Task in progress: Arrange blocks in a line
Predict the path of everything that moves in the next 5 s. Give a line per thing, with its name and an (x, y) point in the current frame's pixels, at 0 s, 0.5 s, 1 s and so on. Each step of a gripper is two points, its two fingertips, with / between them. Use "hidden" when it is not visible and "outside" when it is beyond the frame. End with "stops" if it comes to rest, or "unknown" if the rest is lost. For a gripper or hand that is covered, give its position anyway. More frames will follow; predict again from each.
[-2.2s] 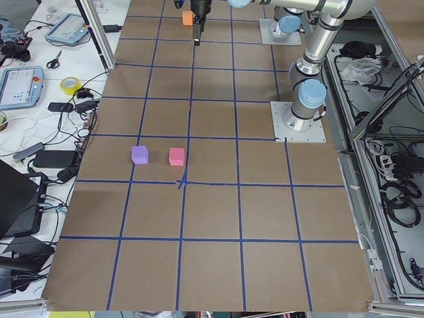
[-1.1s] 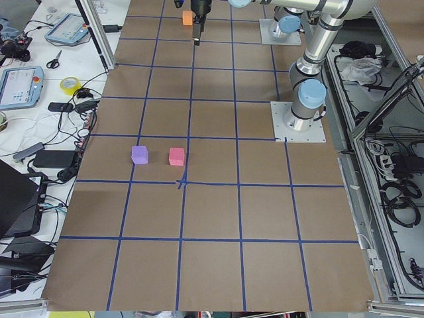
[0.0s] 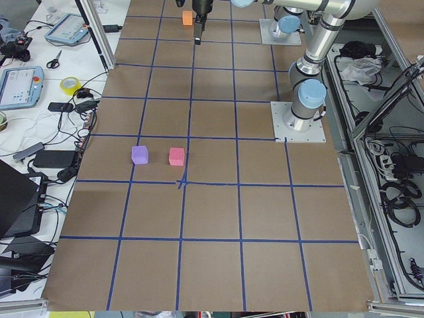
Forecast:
orange block: (187, 18) (187, 18) (187, 18) (187, 18) (187, 18) (187, 18) (187, 17) (186, 16) (184, 23) (182, 35) (180, 48)
robot's right gripper: outside outside outside (190, 13)/(192, 4) (189, 16)/(191, 8) (187, 17)/(188, 10) (188, 22)/(189, 15) (188, 23)/(189, 18) (184, 19)/(186, 14) (182, 31)/(185, 26) (181, 51)/(185, 45)

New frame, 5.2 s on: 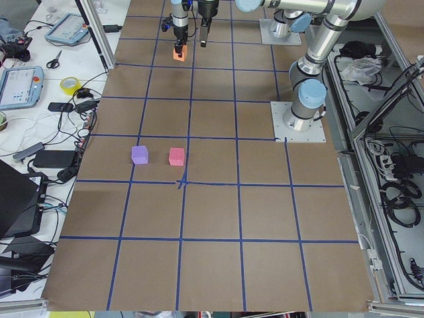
orange block: (180, 53) (180, 62) (180, 65) (181, 67) (181, 68) (181, 68) (181, 68) (181, 68) (181, 68) (178, 68) (174, 69)
robot's left gripper: (203, 48)/(206, 35) (203, 47)/(206, 34) (203, 47)/(206, 34) (203, 48)/(206, 35) (203, 47)/(206, 35) (202, 48)/(205, 36) (193, 46)/(194, 33) (184, 51)/(186, 38) (180, 64)/(181, 52) (181, 73)/(182, 62) (177, 71)/(177, 64)
robot's right gripper: (180, 59)/(184, 54) (182, 69)/(182, 62) (183, 72)/(183, 65) (183, 73)/(184, 67) (182, 72)/(183, 62) (177, 48)/(179, 39) (179, 7)/outside outside outside stops

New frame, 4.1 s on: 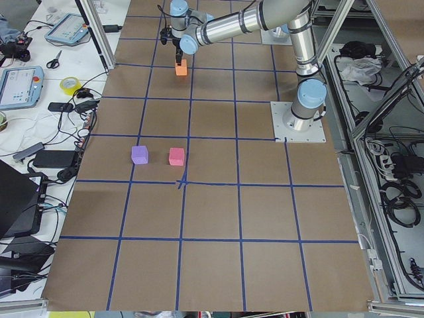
orange block: (181, 68) (177, 69) (173, 70) (170, 86) (166, 114) (163, 138) (161, 149) (160, 155) stops
robot's left gripper: (179, 66)/(181, 55) (181, 74)/(182, 64) (175, 71)/(175, 63) (169, 85)/(170, 77) (163, 120)/(164, 111) (160, 149)/(162, 139) (157, 160)/(159, 150) stops

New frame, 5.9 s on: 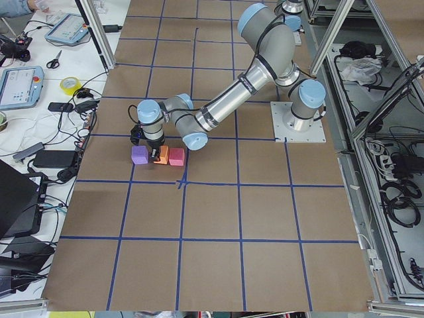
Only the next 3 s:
robot's left gripper: (158, 160)/(161, 151) (159, 161)/(161, 151) (156, 162)/(161, 149) (162, 141)/(167, 126) (173, 72)/(179, 60) (199, 36)/(202, 23) (206, 31)/(208, 18)

